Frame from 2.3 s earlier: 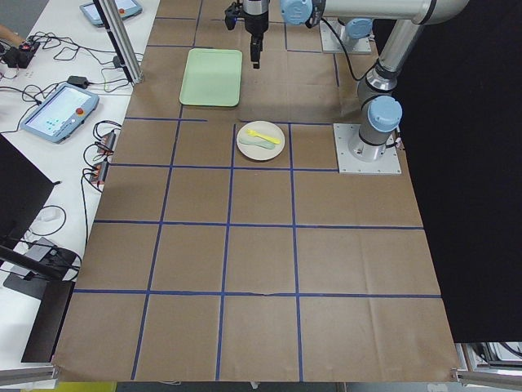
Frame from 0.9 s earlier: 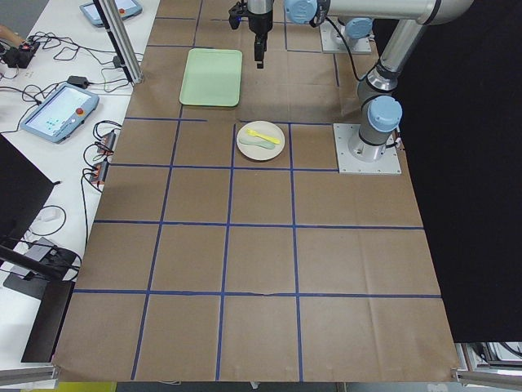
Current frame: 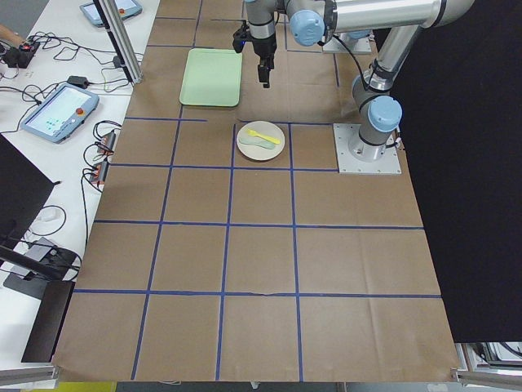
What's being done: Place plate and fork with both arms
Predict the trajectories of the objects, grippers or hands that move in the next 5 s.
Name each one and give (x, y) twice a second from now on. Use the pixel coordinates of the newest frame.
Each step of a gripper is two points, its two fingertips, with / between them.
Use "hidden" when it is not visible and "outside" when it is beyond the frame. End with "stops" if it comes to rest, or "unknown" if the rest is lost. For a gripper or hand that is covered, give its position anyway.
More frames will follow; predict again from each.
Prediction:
white round plate: (261, 140) (261, 140) (261, 140) (261, 140) (261, 140) (261, 140) (259, 138) (257, 133) (248, 117) (236, 97) (226, 82)
yellow plastic fork: (263, 136) (263, 136) (263, 136) (263, 136) (263, 136) (262, 136) (262, 135) (259, 130) (251, 114) (238, 95) (227, 79)
pale green spoon: (257, 143) (257, 143) (257, 143) (257, 143) (257, 143) (257, 142) (256, 141) (254, 135) (246, 120) (234, 101) (224, 85)
robot's left gripper: (267, 87)/(271, 69) (264, 125)/(270, 106) (255, 153)/(263, 133) (255, 167)/(262, 148) (254, 165)/(260, 146) (255, 162)/(259, 151) (256, 156)/(256, 155) (254, 152)/(254, 151) (248, 134)/(248, 133) (235, 115)/(235, 114) (229, 98)/(229, 98)

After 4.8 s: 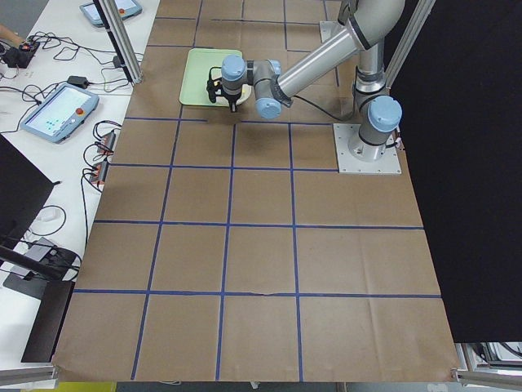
white round plate: (230, 87) (222, 75) (215, 67) (214, 69) stops
yellow plastic fork: (231, 84) (222, 73) (215, 66) (214, 68) stops
pale green spoon: (228, 90) (220, 79) (214, 72) (213, 74) stops
robot's left gripper: (232, 106)/(231, 105) (225, 90)/(225, 89) (221, 84)/(221, 84) (218, 87)/(218, 86) (218, 87)/(217, 86) (221, 91)/(218, 78) (226, 86)/(224, 68) (243, 79)/(244, 62) (267, 70)/(269, 54) (283, 66)/(284, 50) (285, 64)/(286, 48)
robot's right gripper: outside outside outside outside outside outside outside outside outside (229, 17)/(229, 5) (217, 31)/(219, 19)

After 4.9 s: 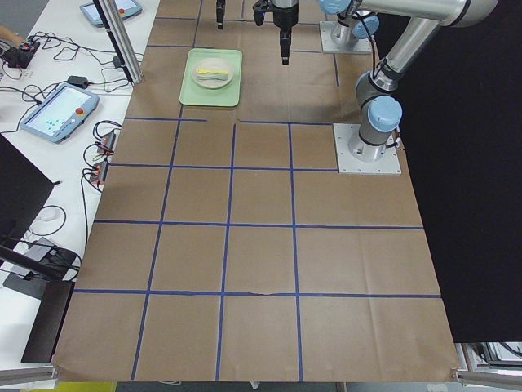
robot's left gripper: (285, 65)/(286, 48) (285, 65)/(286, 49) (283, 66)/(284, 50) (283, 66)/(284, 50) (283, 67)/(284, 51) (281, 67)/(282, 51) (273, 66)/(273, 49) (269, 61)/(270, 45) stops
robot's right gripper: (219, 29)/(220, 17) (214, 41)/(215, 28) (213, 52)/(215, 40) (212, 61)/(213, 49) (212, 65)/(213, 57) (212, 69)/(213, 62) (212, 73)/(213, 66) (212, 73)/(213, 68) (212, 73)/(213, 69) (212, 72)/(213, 70) (210, 69)/(210, 67)

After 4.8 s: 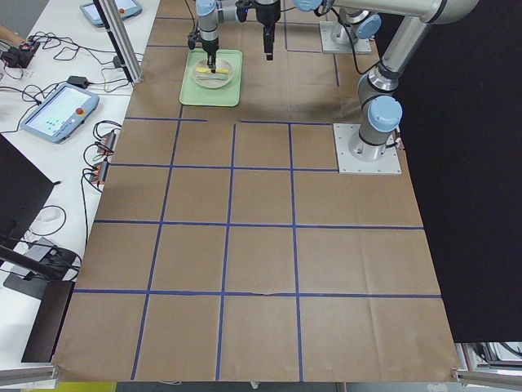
yellow plastic fork: (212, 70) (210, 62) (210, 55) (212, 53) stops
robot's right gripper: (212, 71)/(212, 69) (209, 63)/(209, 61) (210, 55)/(211, 52) (214, 48)/(214, 46) (215, 52)/(215, 50) (215, 56)/(216, 53) (214, 55)/(215, 48) (215, 42)/(217, 30) (228, 16)/(229, 4) outside outside

